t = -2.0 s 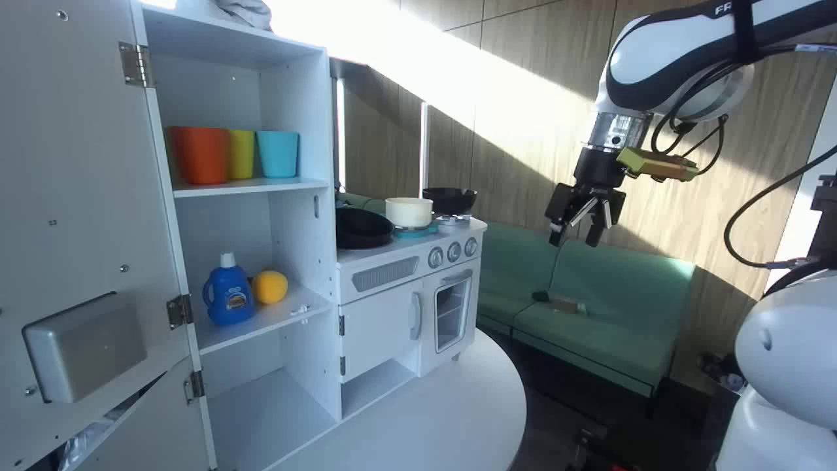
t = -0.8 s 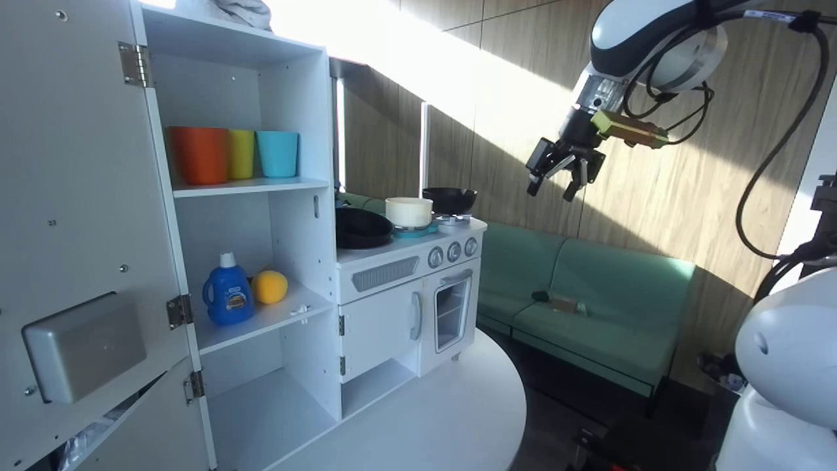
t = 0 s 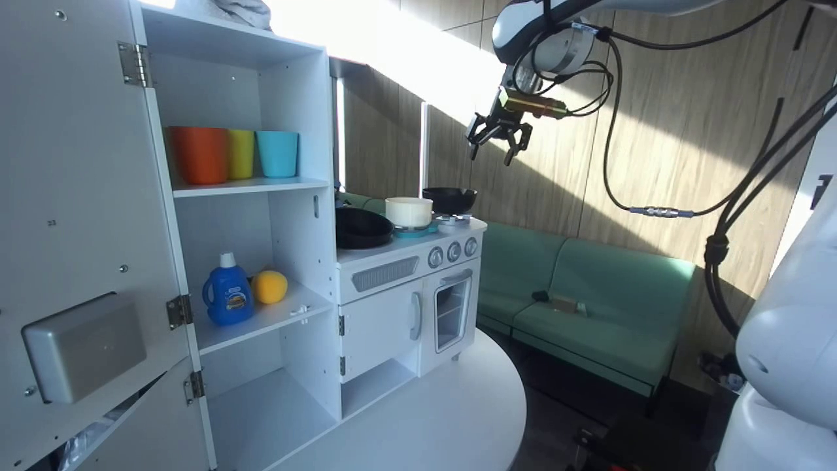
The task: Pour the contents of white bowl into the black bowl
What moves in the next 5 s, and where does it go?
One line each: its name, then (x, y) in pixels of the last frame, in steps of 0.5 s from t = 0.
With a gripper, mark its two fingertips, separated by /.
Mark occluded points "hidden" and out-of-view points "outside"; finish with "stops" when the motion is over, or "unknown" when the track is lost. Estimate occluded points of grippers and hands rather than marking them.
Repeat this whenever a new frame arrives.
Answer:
small black bowl: (449, 200) (449, 200) (449, 200) (449, 200) (448, 200) (448, 200) (446, 200) (439, 200) (440, 187) (442, 173) (445, 158)
gripper: (506, 164)/(475, 160) (490, 167)/(459, 159) (491, 180)/(461, 174) (486, 194)/(456, 188) (485, 203)/(456, 197) (480, 201)/(453, 194) (469, 211)/(459, 208) (466, 205)/(464, 205) (474, 199)/(472, 199) (481, 178)/(479, 178) (477, 158)/(476, 158)

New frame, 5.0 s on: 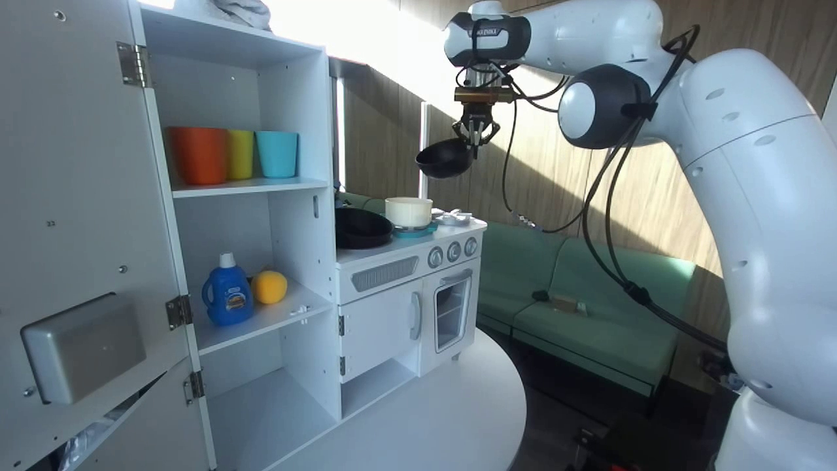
small black bowl: (445, 158) (437, 159) (430, 160) (433, 163) (442, 163) (446, 165) (445, 173) (447, 181) (444, 185) (445, 191) (442, 198)
gripper: (477, 158)/(476, 158) (467, 156)/(465, 156) (461, 154)/(459, 154) (463, 154)/(461, 155) (472, 157)/(470, 157) (482, 162)/(481, 162) (475, 173)/(473, 173) (478, 183)/(476, 183) (472, 189)/(470, 188) (473, 197)/(471, 197) (470, 202)/(465, 201)

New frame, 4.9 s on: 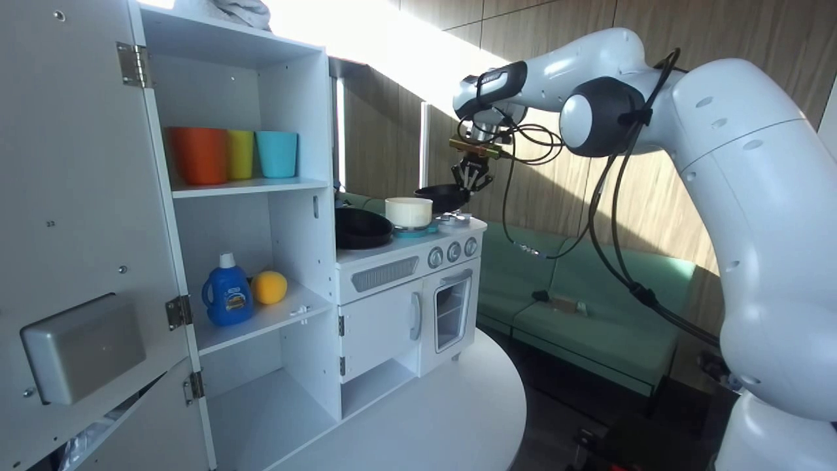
white bowl: (408, 212) (408, 212) (408, 212) (408, 212) (408, 212) (410, 212) (409, 212) (408, 210) (411, 202) (400, 192) (390, 182)
colourful toy blocks: hidden hidden hidden hidden hidden hidden hidden (408, 210) (411, 203) (400, 194) (390, 184)
gripper: (469, 202)/(466, 201) (474, 199)/(456, 193) (470, 187)/(443, 179) (456, 183)/(426, 174) (450, 208)/(418, 200) (446, 219)/(421, 213) (435, 215)/(429, 214) (435, 215)/(432, 215) (439, 205)/(437, 205) (432, 194)/(430, 193) (416, 184)/(414, 184)

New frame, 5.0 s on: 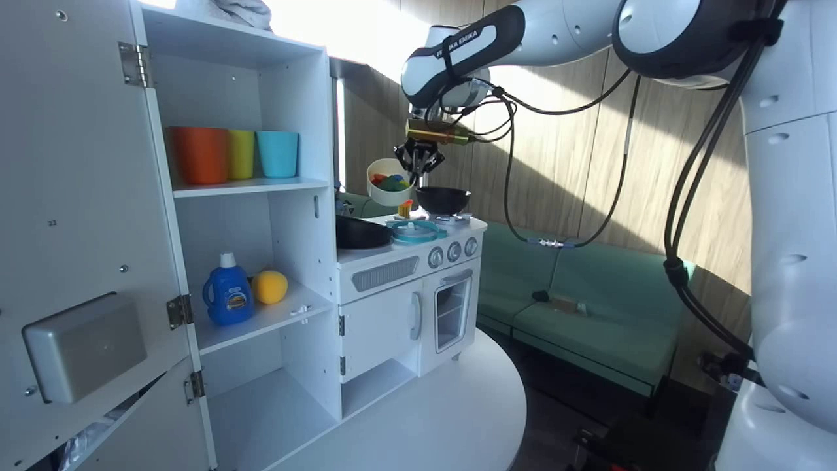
white bowl: (390, 182) (384, 183) (379, 184) (374, 184) (375, 177) (376, 177) (371, 180) (368, 181) (367, 178) (366, 174) (366, 169)
colourful toy blocks: (390, 184) (384, 187) (379, 189) (374, 191) (376, 185) (378, 185) (372, 187) (369, 194) (370, 208) (366, 195) hidden
gripper: (416, 184)/(414, 184) (404, 182)/(402, 182) (399, 184)/(398, 184) (397, 185)/(395, 185) (395, 175)/(393, 175) (398, 174)/(396, 174) (393, 174)/(391, 174) (386, 173)/(384, 173) (383, 168)/(382, 169) (387, 164)/(385, 165) (385, 157)/(384, 157)

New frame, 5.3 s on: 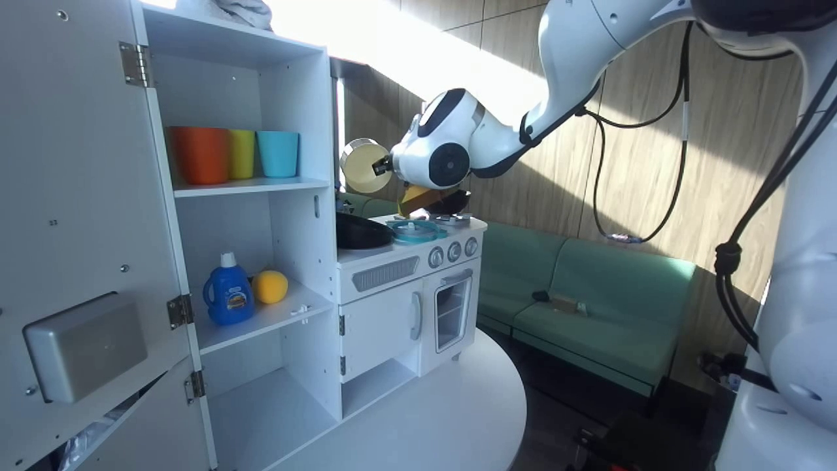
white bowl: (366, 166) (389, 160) (398, 155) (403, 150) (408, 145) (409, 158) (409, 171) (410, 183) (410, 193) (409, 203) (409, 209)
gripper: (389, 158)/(387, 159) (412, 157)/(410, 157) (430, 191)/(428, 191) (423, 189)/(421, 188) (436, 146)/(434, 146) (436, 155)/(434, 155) (436, 173)/(434, 173) (437, 182)/(435, 182) (437, 194)/(435, 194) (436, 202)/(435, 202) (441, 202)/(429, 202)

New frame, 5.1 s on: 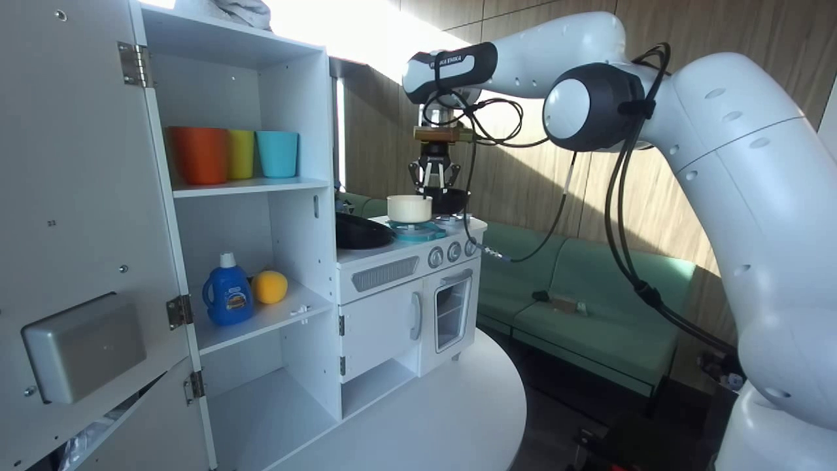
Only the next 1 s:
gripper: (442, 202)/(428, 202) (449, 194)/(418, 194) (441, 185)/(408, 183)

